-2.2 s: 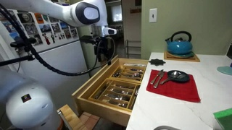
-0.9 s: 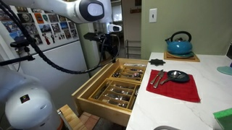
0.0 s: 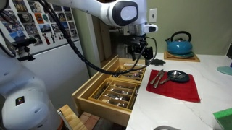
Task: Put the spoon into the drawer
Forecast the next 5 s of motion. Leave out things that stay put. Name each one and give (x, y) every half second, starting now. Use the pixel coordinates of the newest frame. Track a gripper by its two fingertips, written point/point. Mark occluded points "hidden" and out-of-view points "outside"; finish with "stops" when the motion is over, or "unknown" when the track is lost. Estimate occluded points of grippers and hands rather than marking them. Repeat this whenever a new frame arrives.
metal spoon: (170, 78) (170, 78) (170, 78) (170, 78) (170, 78) (170, 78) (170, 78) (169, 78) (169, 78) (169, 76) (166, 73)
gripper: (146, 65)/(134, 61) (159, 70)/(146, 66) (165, 76)/(152, 70) (170, 79)/(158, 73) (170, 78)/(161, 74) (170, 79)/(163, 76) (169, 80)/(164, 78) (169, 81)/(164, 79) (168, 80)/(166, 79) (168, 79)/(168, 78) (168, 76)/(167, 76)

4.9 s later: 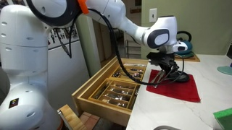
metal spoon: (168, 74) (155, 66) (136, 58) (130, 58) (125, 59) (127, 64) (129, 67) (129, 69) (129, 70) (130, 71) (130, 72)
gripper: (168, 77)/(168, 76) (157, 68)/(156, 68) (133, 59)/(133, 59) (122, 59)/(122, 59) (121, 60)/(121, 59) (124, 64)/(124, 64) (127, 66)/(127, 66) (127, 68)/(127, 68) (127, 68)/(127, 68) (130, 71)/(130, 71) (129, 72)/(129, 72)

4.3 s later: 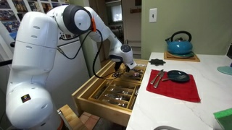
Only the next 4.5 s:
gripper: (129, 70)/(129, 70) (130, 72)/(130, 72) (129, 72)/(129, 72) (129, 73)/(130, 71) (128, 75)/(130, 69) (127, 73)/(128, 65) (128, 70)/(126, 63) (128, 66)/(126, 59) (128, 66)/(125, 60) (125, 69)/(121, 63)

